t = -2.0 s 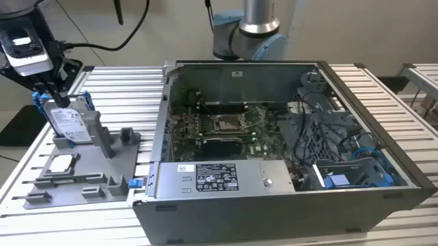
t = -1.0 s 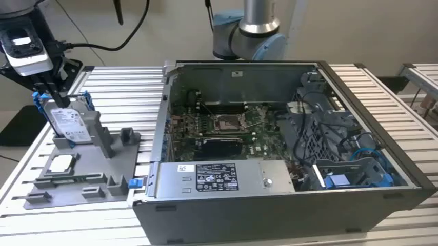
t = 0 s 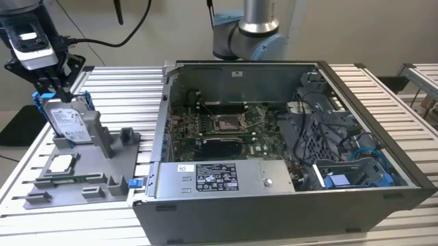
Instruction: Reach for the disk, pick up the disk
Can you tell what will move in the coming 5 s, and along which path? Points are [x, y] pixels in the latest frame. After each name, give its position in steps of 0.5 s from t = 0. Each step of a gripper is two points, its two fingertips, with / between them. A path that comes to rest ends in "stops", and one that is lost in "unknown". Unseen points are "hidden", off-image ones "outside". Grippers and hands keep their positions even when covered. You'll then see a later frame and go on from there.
gripper: [68, 100]/[68, 100] [71, 94]/[71, 94] [71, 91]/[71, 91] [68, 90]/[68, 90] [65, 89]/[65, 89] [61, 88]/[61, 88] [57, 88]/[57, 88] [52, 88]/[52, 88] [47, 88]/[47, 88] [43, 88]/[43, 88] [41, 88]/[41, 88]

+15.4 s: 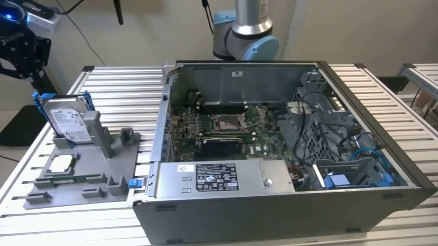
gripper: [40, 89]/[40, 89] [41, 89]/[41, 89] [42, 89]/[42, 89] [42, 89]/[42, 89] [42, 89]/[42, 89] [43, 90]/[43, 90] [54, 74]/[25, 97] [53, 75]/[26, 97] [52, 75]/[29, 98] [51, 76]/[31, 99] [50, 78]/[34, 101]

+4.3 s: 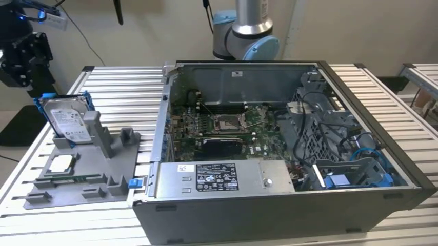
gripper: [51, 76]/[30, 99] [50, 77]/[33, 100] [51, 80]/[36, 103] [54, 83]/[38, 107] [56, 86]/[41, 110] [58, 90]/[43, 113] [59, 93]/[45, 116] [61, 95]/[47, 119] [63, 98]/[49, 122] [64, 100]/[51, 123] [66, 101]/[53, 125]

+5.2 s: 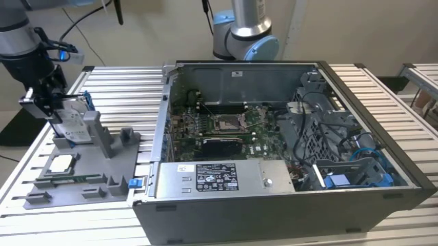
gripper: [66, 101]/[54, 125] [67, 101]/[55, 125] [67, 101]/[56, 126] [68, 102]/[56, 127] [67, 109]/[60, 123] [65, 118]/[65, 118] stops

